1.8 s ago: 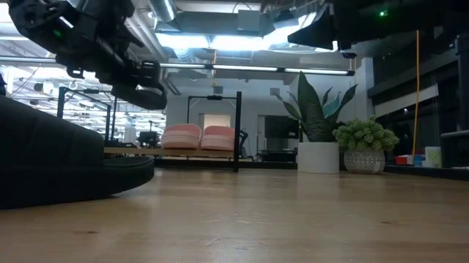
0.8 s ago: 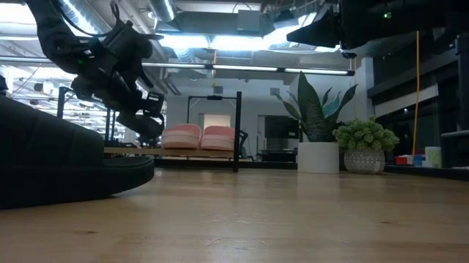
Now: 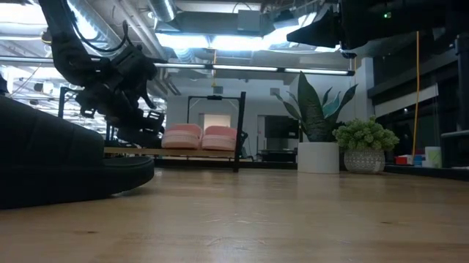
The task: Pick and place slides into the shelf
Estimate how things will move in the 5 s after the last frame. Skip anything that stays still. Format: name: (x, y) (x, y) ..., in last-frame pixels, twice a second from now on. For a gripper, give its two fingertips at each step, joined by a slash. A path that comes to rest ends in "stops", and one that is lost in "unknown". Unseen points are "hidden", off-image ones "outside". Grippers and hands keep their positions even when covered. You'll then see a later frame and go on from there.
black slide sandal: (140, 134) (144, 135) (143, 135) (145, 129) (145, 122) (144, 131) (144, 136) stops
robot's left gripper: (135, 127)/(135, 127) (137, 129)/(140, 130) (134, 127)/(142, 129) (138, 117)/(147, 119) (139, 105)/(148, 107) (139, 109)/(146, 110) (142, 112)/(148, 113) (152, 109)/(156, 113) (159, 109)/(162, 113) (150, 107)/(152, 111) (146, 110)/(147, 114)

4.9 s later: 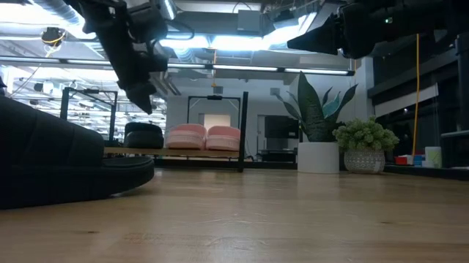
robot's left gripper: (148, 110)/(150, 113) (140, 113)/(141, 116) (136, 119)/(136, 123) (132, 125)/(133, 129) (137, 122)/(137, 126) (139, 116)/(138, 121) (144, 116)/(144, 121) (142, 123)/(141, 128) (142, 122)/(141, 126) (142, 124)/(142, 124) (144, 122)/(144, 122)

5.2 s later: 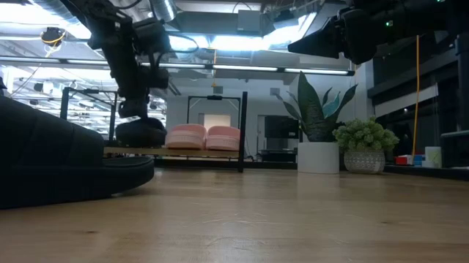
robot's left gripper: (146, 118)/(146, 118) (146, 118)/(146, 118) (146, 120)/(146, 120) (149, 122)/(149, 122) (152, 118)/(153, 122) (151, 116)/(151, 121) (149, 115)/(149, 121) (150, 117)/(150, 122) (153, 115)/(153, 120) (147, 121)/(147, 126) (146, 129)/(146, 132)

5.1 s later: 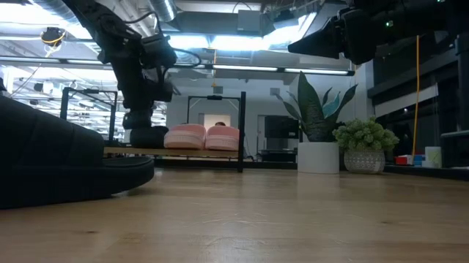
robot's left gripper: (148, 129)/(148, 130) (152, 126)/(152, 127) (152, 126)/(151, 128) (153, 123)/(152, 129) (157, 118)/(156, 125) (160, 88)/(161, 94) (151, 76)/(150, 80) (145, 64)/(139, 67) (114, 29)/(103, 30) (79, 9)/(58, 10) outside
robot's right gripper: (289, 47)/(289, 47) (289, 47)/(289, 47) (289, 47)/(289, 47) (289, 47)/(289, 47) (289, 47)/(289, 47) (289, 46)/(289, 46) (288, 43)/(289, 43) (288, 43)/(289, 43) (285, 11)/(285, 11) (258, 6)/(258, 6) (256, 15)/(256, 15)

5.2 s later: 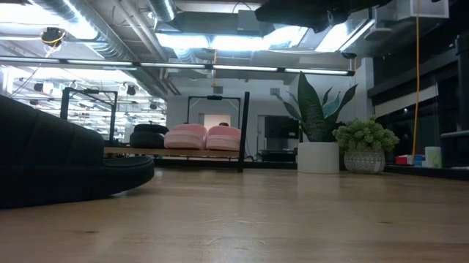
black slide sandal: (59, 158) (59, 158) (59, 158) (59, 158) (59, 157) (60, 152) (65, 109) (84, 56) (115, 54) (128, 64) (114, 90)
robot's left gripper: outside (19, 62)/outside (31, 97)/outside (38, 101)/outside (18, 109)/outside (12, 113)/(11, 113) (36, 67)/(36, 67) (104, 11)/(104, 11) (143, 22)/(143, 22) (143, 51)/(143, 51) (132, 76)/(132, 76)
robot's right gripper: (256, 15)/(256, 16) (256, 16)/(256, 17) (257, 19)/(257, 20) (257, 20)/(257, 21) (257, 20)/(257, 21) (257, 20)/(257, 21) (257, 20)/(257, 21) (256, 18)/(257, 20) (257, 21)/(257, 22) (258, 25)/(259, 26) (258, 27)/(259, 28)

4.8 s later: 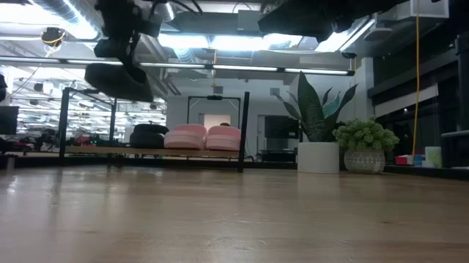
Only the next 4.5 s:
black slide sandal: (149, 137) (147, 137) (142, 137) stops
black slide sandal: (119, 81) (110, 101) (114, 110) (116, 108) (114, 101) (104, 106) (102, 118) (102, 125) stops
robot's left gripper: (131, 68)/(131, 68) (121, 90)/(121, 90) (120, 100)/(120, 100) (122, 102)/(122, 102) (120, 89)/(120, 89) (114, 91)/(114, 91) (114, 107)/(114, 107) (116, 112)/(116, 112) stops
robot's right gripper: (258, 26)/(259, 27) (258, 30)/(258, 31) (258, 31)/(258, 31) (258, 31)/(258, 32) (257, 37)/(257, 38) (257, 47)/(258, 47) stops

